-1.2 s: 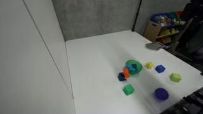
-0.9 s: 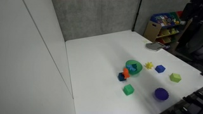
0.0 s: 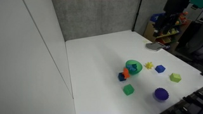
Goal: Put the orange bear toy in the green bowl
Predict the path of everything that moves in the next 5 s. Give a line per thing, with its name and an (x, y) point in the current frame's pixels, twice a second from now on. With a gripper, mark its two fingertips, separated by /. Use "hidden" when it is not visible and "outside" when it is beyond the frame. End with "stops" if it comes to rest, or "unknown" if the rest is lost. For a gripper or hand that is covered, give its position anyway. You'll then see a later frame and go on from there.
orange bear toy: (126, 73) (126, 73) (126, 73) (126, 73) (126, 73) (125, 68) (125, 64) (131, 58) (135, 58) (135, 60) (131, 61)
gripper: (165, 34)/(156, 37) (148, 43)/(139, 48) (141, 55)/(132, 60) (135, 63)/(126, 68) (130, 69)/(123, 73) (127, 69)/(123, 71) (125, 60)/(123, 62) (132, 55)/(130, 56) (135, 55)/(134, 56) (137, 56)/(135, 57) (137, 53)/(131, 58)

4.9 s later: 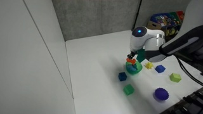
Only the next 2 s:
gripper: (137, 54)/(132, 58) (136, 52)/(128, 58) (141, 47)/(132, 51) (150, 41)/(140, 44) (161, 33)/(151, 35)

